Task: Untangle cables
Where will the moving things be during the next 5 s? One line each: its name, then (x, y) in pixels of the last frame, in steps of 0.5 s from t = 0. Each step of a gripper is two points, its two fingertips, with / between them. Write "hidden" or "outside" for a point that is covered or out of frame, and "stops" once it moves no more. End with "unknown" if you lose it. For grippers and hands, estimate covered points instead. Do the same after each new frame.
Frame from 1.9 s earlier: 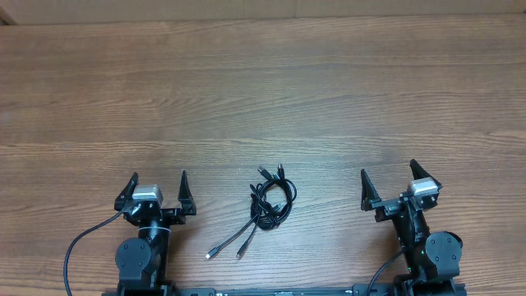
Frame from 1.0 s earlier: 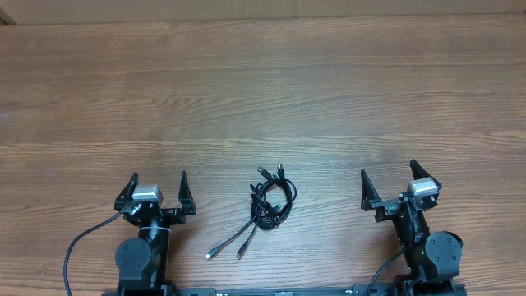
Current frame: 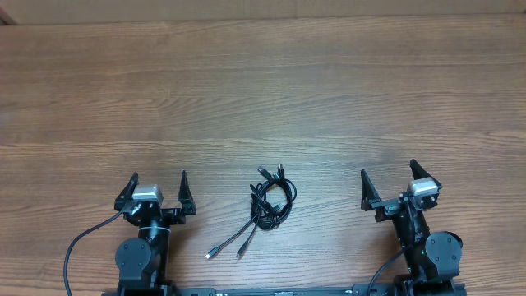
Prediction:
robot's left gripper: (139, 174)/(183, 172) (139, 174)/(183, 172) (139, 174)/(183, 172) (139, 174)/(183, 172) (139, 174)/(183, 172) (141, 177)/(184, 175) (144, 178)/(187, 176) (153, 173)/(193, 170) (159, 174)/(197, 171) (161, 172)/(199, 169) (161, 169)/(199, 167)

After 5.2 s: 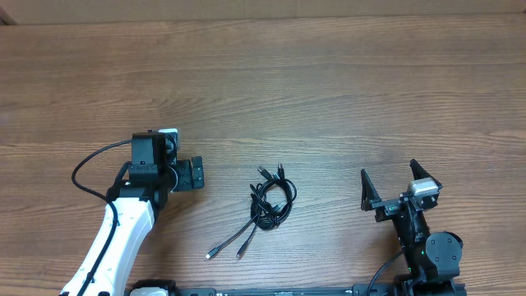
robot's left gripper: (161, 169)/(199, 167) (161, 168)/(199, 166) (161, 166)/(199, 163) (183, 171)/(218, 173) (220, 172)/(251, 190) (226, 182)/(258, 192) (226, 201)/(261, 201) (231, 201)/(267, 194) (236, 203)/(271, 193) (232, 209)/(269, 198) (234, 196)/(273, 186)

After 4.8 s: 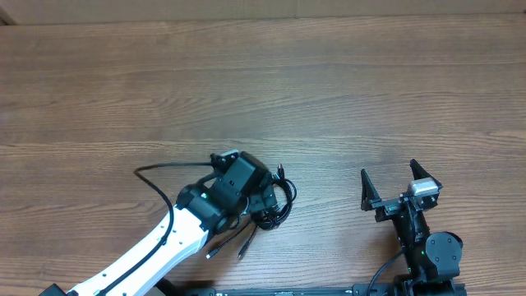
black tangled cable bundle: (267, 206) (267, 206) (267, 206) (267, 206) (267, 206) (267, 206) (267, 207) (263, 195) (259, 182) (264, 172) (267, 163)
robot's left gripper: (229, 201)/(267, 189) (235, 194)/(276, 185) (242, 206)/(275, 197) (252, 204)/(269, 198) (256, 203)/(268, 198) (257, 203)/(268, 199) (262, 206)/(262, 206) (271, 173)/(271, 173) (253, 174)/(253, 174) (259, 162)/(259, 162) (253, 164)/(253, 164)
robot's right gripper: (366, 170)/(410, 161) (366, 170)/(410, 161) (366, 170)/(410, 161) (366, 170)/(410, 161) (366, 170)/(410, 161) (366, 170)/(410, 161) (366, 170)/(410, 161) (366, 170)/(410, 161) (365, 170)/(408, 161) (346, 184)/(375, 174) (358, 175)/(390, 177)

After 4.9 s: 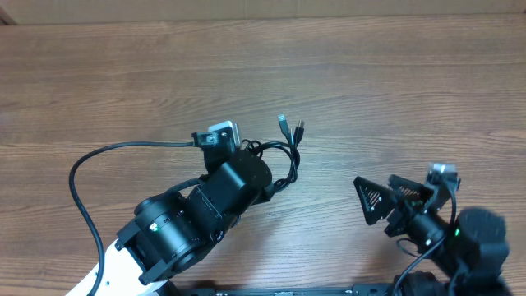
black tangled cable bundle: (269, 164) (261, 156) (267, 156) (300, 143) (321, 148) (339, 151) (345, 151) (340, 155) (332, 162) (330, 160) (329, 151)
robot's left gripper: (253, 164)/(254, 164) (249, 160)/(249, 160) (257, 156)/(258, 156) (285, 140)/(286, 139) (301, 147)/(301, 147) (321, 146)/(322, 146) (330, 146)/(330, 146) (322, 149)/(323, 149) (315, 154)/(315, 154) (324, 139)/(324, 139) (299, 120)/(299, 120)
robot's right gripper: (358, 180)/(389, 178) (342, 172)/(369, 175) (334, 186)/(360, 176) (338, 177)/(357, 172) (346, 167)/(360, 172) (348, 167)/(358, 172) (350, 169)/(356, 172) (353, 173)/(353, 173) (344, 198)/(344, 198) (338, 210)/(338, 210) (331, 220)/(347, 192)

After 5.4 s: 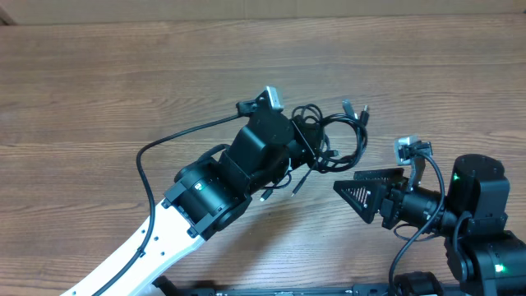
black tangled cable bundle: (327, 145) (338, 153) (329, 160) (305, 164) (311, 159) (325, 153) (339, 160) (351, 165) (337, 163) (332, 181) (334, 209)
robot's left gripper: (319, 129)/(319, 129) (334, 142)/(334, 142) (321, 133)/(321, 133) (283, 133)/(284, 133) (271, 134)/(271, 134) (316, 134)/(316, 134) (336, 146)/(336, 146) (339, 150)/(339, 150) (331, 147)/(331, 147) (340, 158)/(340, 158) (345, 202)/(345, 202)
robot's right gripper: (337, 185)/(353, 176) (346, 179)/(349, 177) (342, 189)/(342, 189) (335, 202)/(335, 202) (335, 198)/(351, 184) (342, 186)/(367, 178) (370, 179)/(402, 191) (404, 182)/(437, 214) (383, 168)/(419, 191) (349, 177)/(383, 177) (368, 176)/(403, 194)

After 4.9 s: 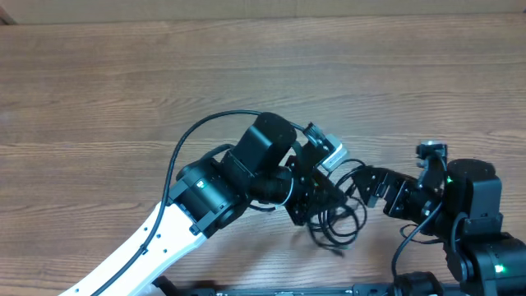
black tangled cable bundle: (335, 210) (329, 201) (322, 181) (334, 165) (353, 158) (355, 157) (345, 172) (329, 194) (325, 195) (321, 188) (320, 181)
robot's left gripper: (346, 200)/(346, 200) (331, 181)/(331, 181) (317, 153)/(317, 153) (335, 117)/(335, 117) (352, 129)/(352, 129) (359, 133)/(359, 133) (319, 126)/(321, 113) (245, 155)/(259, 112) (262, 162)/(303, 149) (295, 163)/(323, 175) (295, 146)/(314, 157)
robot's right gripper: (354, 173)/(389, 181) (392, 174)/(426, 203) (362, 171)/(397, 184) (350, 179)/(385, 182) (340, 167)/(367, 172) (350, 168)/(352, 168) (350, 181)/(350, 181) (343, 188)/(343, 188) (332, 184)/(332, 184) (324, 171)/(324, 171) (331, 142)/(331, 142)

